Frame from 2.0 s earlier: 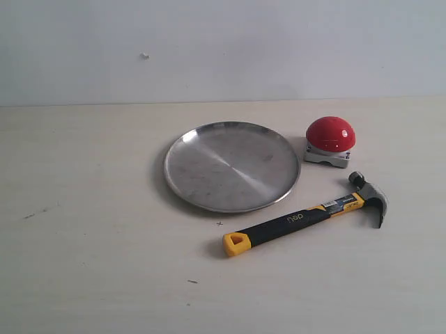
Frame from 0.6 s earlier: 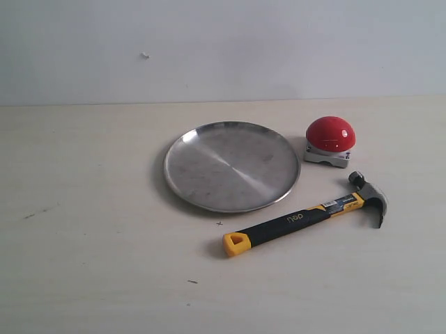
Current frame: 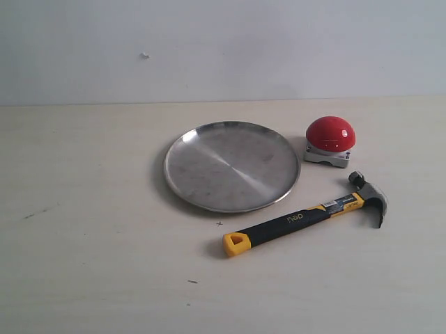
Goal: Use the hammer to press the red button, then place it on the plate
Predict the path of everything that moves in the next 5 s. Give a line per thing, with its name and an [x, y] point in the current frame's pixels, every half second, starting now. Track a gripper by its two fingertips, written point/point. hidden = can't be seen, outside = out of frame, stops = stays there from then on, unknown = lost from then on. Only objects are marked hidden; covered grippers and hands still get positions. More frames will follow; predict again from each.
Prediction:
robot's left gripper: outside outside outside outside [49, 166]/[49, 167] [266, 173]/[267, 173] [320, 185]/[320, 185] [340, 191]/[340, 192] [350, 195]/[351, 196] [340, 173]/[356, 198] [329, 197]/[343, 222]

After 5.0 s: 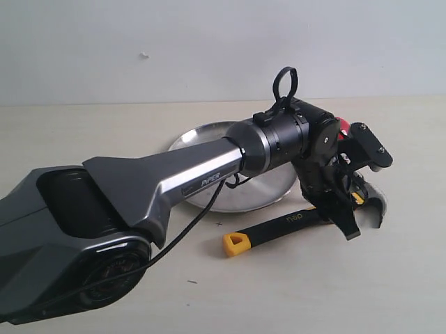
black and yellow claw hammer: [311, 216] [309, 216] [303, 220] [307, 230] [307, 231] [307, 231] [307, 232] [307, 232] [308, 232] [307, 242] [312, 245]
robot's left gripper: [329, 197]/[343, 222] [328, 204]/[339, 223] [321, 213]/[331, 230] [330, 226]/[341, 242] [327, 227]/[343, 250] [328, 219]/[343, 246] [335, 216]/[348, 244] [339, 219]/[352, 246] [341, 226]/[349, 244] [341, 233]/[351, 250] [344, 232]/[356, 249]

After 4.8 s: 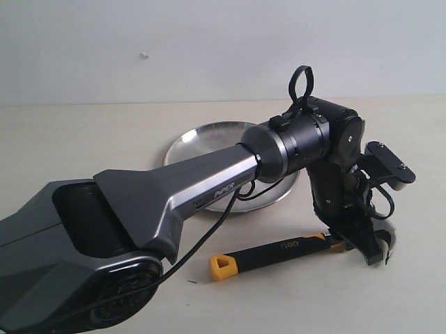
black and yellow claw hammer: [310, 244] [314, 246] [322, 243] [328, 226] [334, 209] [339, 192] [337, 178] stops
robot's left gripper: [344, 232]/[355, 249] [348, 232]/[361, 249] [357, 228]/[372, 242] [371, 214]/[388, 226] [370, 200]/[387, 207] [376, 165]/[391, 166] [376, 145]/[388, 144] [373, 149]/[386, 148] [376, 150]/[389, 150] stops

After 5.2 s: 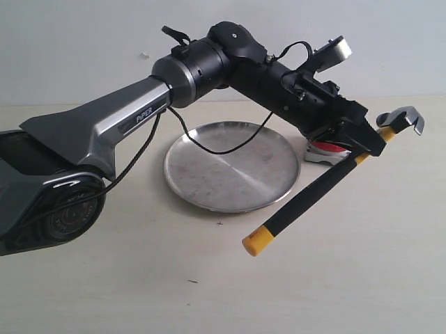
black and yellow claw hammer: [333, 176] [346, 180] [353, 178] [353, 152] [348, 147] [337, 148] [341, 146] [349, 143] [364, 138] [389, 125] [410, 99]
robot's left gripper: [372, 149]/[386, 149] [374, 154]/[390, 155] [399, 156]/[417, 156] [387, 118]/[406, 120] [380, 111]/[403, 113] [352, 109]/[374, 116] [348, 115]/[369, 123] [390, 107]/[415, 110] [392, 93]/[412, 89] [432, 87]/outside [445, 39]/outside

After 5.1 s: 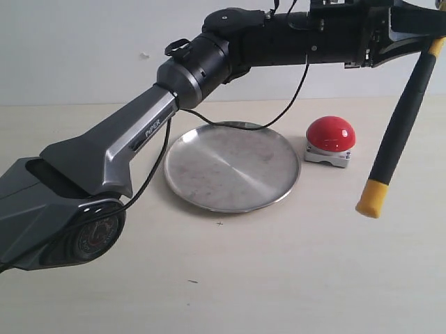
black and yellow claw hammer: [415, 93] [421, 82] [421, 77] [422, 75] [422, 75] [429, 78] [442, 84] stops
robot's left gripper: [444, 30]/outside [443, 19]/outside [441, 13]/outside [441, 13]/outside [442, 14]/outside [440, 11]/outside outside outside outside stops
robot's right gripper: outside outside outside outside [421, 160]/outside [411, 125]/outside [423, 116]/outside [420, 134]/outside [414, 135]/outside [406, 134]/outside [398, 126]/[439, 136]

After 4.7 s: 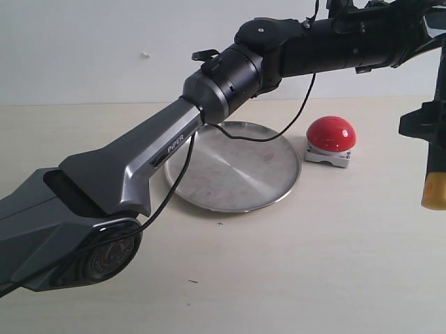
black and yellow claw hammer: [445, 85] [444, 86] [443, 86] [442, 86] [441, 87] [437, 90] [431, 94] [429, 94] [433, 90] [437, 86] [437, 86]
robot's left gripper: outside outside outside outside outside outside outside [438, 74]/outside [407, 71]/[439, 25] [357, 36]/outside [351, 38]/outside
robot's right gripper: [401, 127]/[443, 136] [397, 133]/[434, 141] [403, 129]/[422, 133] [401, 130]/[421, 135] [400, 132]/[420, 136] [400, 134]/[417, 138] [399, 136]/[417, 140] [401, 135]/[418, 138] [409, 125]/[426, 129] [417, 117]/[434, 122] [418, 117]/[435, 121]

